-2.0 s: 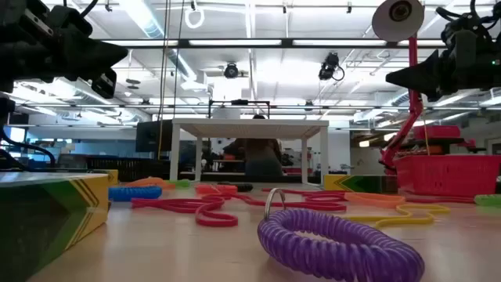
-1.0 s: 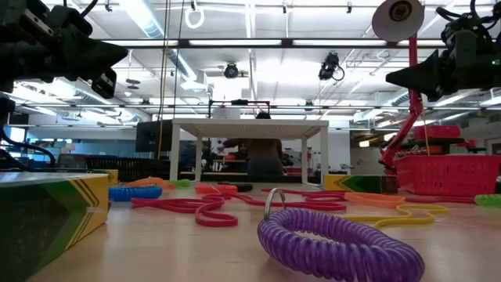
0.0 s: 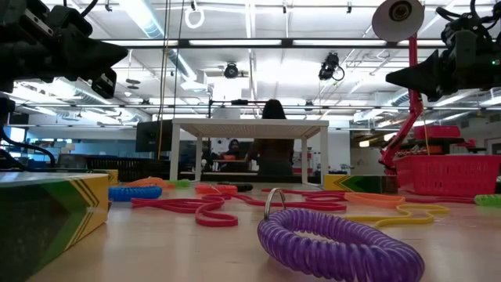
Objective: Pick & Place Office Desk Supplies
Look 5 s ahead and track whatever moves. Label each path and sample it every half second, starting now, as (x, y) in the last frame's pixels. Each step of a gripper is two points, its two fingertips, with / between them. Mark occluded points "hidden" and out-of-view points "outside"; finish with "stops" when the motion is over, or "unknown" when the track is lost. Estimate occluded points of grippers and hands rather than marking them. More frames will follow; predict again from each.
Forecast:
robot's left gripper: (127, 54)/(127, 53) (127, 54)/(127, 53) (129, 52)/(128, 51) (123, 39)/(123, 38) (137, 64)/(137, 64) (149, 79)/(148, 77) stops
robot's right gripper: (386, 78)/(386, 78) (386, 78)/(386, 78) (386, 78)/(386, 78) (386, 78)/(386, 78) (388, 54)/(388, 54) (377, 68)/(377, 68) (340, 100)/(340, 100) (355, 114)/(355, 114) outside outside outside

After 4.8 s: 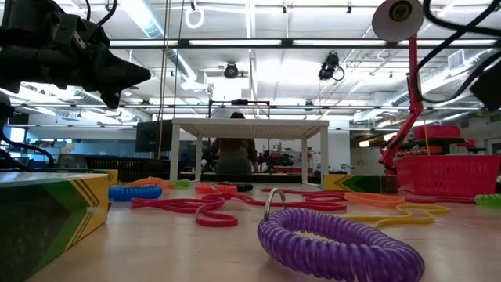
Crayola crayon box: hidden hidden hidden hidden hidden (381, 185) (366, 190) (366, 190) (367, 190) (370, 191) (374, 193)
robot's right gripper: outside outside outside outside (455, 90)/(455, 90) (410, 113)/(410, 113) (333, 97)/(333, 97) (320, 140)/(320, 146) (326, 158)/(323, 162) (330, 175)/(327, 179) (333, 174)/(329, 183)

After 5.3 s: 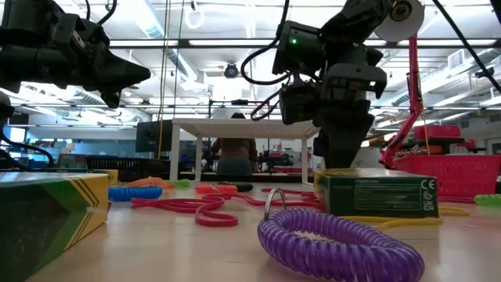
Crayola crayon box: (376, 193) (377, 188) (354, 168) (355, 154) (345, 153) (345, 152) (346, 150) (348, 149) (348, 149) (348, 149) (355, 145)
robot's right gripper: (339, 179)/(335, 187) (332, 163)/(332, 163) (332, 130)/(332, 130) (329, 101)/(329, 101) (330, 98)/(330, 98) (333, 90)/(333, 90) (331, 92)/(331, 93) (326, 59)/(328, 80) (345, 87)/(343, 116) (347, 108)/(344, 121) (345, 111)/(343, 118)

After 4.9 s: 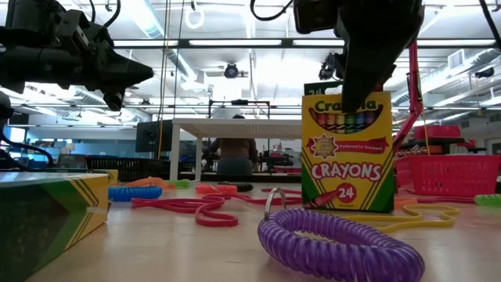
Crayola crayon box: (348, 149) (385, 127) (422, 106) (426, 135) (424, 140) (428, 154) (426, 155) (427, 159) stops
robot's left gripper: (153, 76)/(153, 73) (153, 74)/(152, 72) (152, 73)/(151, 71) (152, 73)/(151, 71) (150, 71)/(149, 69) (151, 71)/(149, 69) (151, 71)/(149, 69) (151, 71)/(149, 69) (150, 71)/(149, 68) (152, 61)/(150, 59) (156, 53)/(155, 53)
robot's right gripper: (348, 112)/(345, 121) (373, 61)/(369, 70) (425, 88)/(420, 91) (427, 121)/(423, 122) (427, 127)/(423, 128) (429, 138)/(426, 140) (428, 141)/(424, 142) (429, 145)/(425, 146) (429, 146)/(424, 145) (413, 112)/(413, 113) (363, 62)/(363, 63)

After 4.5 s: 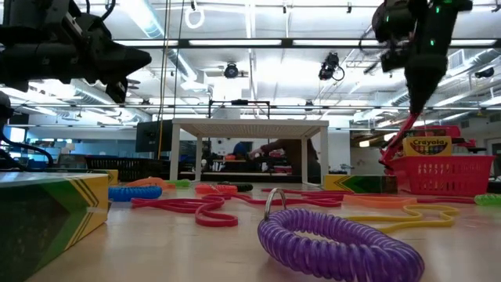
blue coil keychain: (133, 193) (133, 193) (133, 193) (133, 193) (133, 193) (136, 193) (140, 193) (144, 172) (148, 136) (153, 101) (110, 103)
orange rubber band: (146, 183) (146, 183) (146, 183) (146, 183) (146, 183) (148, 184) (150, 184) (155, 174) (160, 159) (166, 143) (143, 154)
robot's left gripper: (152, 61)/(150, 59) (156, 53)/(155, 53) (174, 46)/(174, 46) (173, 90)/(173, 89) (119, 143)/(117, 134) (115, 182)/(115, 175) (140, 186)/(136, 182) (135, 191)/(125, 193) (128, 198)/(122, 199) (149, 91)/(147, 86) (151, 28)/(150, 22)
robot's right gripper: (413, 112)/(413, 113) (363, 62)/(363, 63) (332, 26)/(332, 26) (320, 14)/(320, 15) (330, 40)/(329, 40) (326, 28)/(325, 29) (324, 17)/(324, 18) (324, 18)/(324, 19) (324, 18)/(324, 19) (325, 19)/(324, 20) (325, 23)/(325, 24)

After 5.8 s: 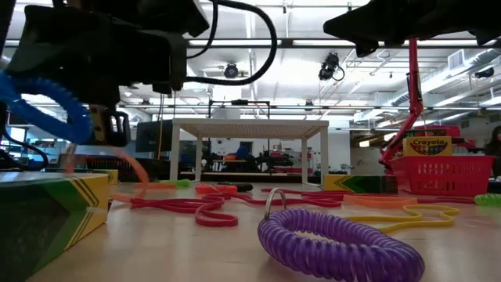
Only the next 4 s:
blue coil keychain: (42, 107) (120, 122) (134, 120) (117, 128) (118, 160) hidden hidden hidden hidden
orange rubber band: (106, 170) (116, 200) stops
robot's left gripper: (34, 86)/(31, 78) (131, 122)/(130, 119) (130, 120)/(131, 119) (118, 132)/(120, 133) (120, 161)/(121, 161) (119, 162)/(124, 163) (126, 152)/(127, 152) (187, 94)/(187, 94) (225, 73)/(225, 73)
robot's right gripper: (326, 27)/(325, 27) (326, 27)/(325, 28) (326, 29)/(326, 29) (326, 25)/(325, 26) (326, 26)/(325, 26) (326, 27)/(325, 27) (322, 35)/(322, 36) (321, 58)/(321, 58) (316, 59)/(316, 60)

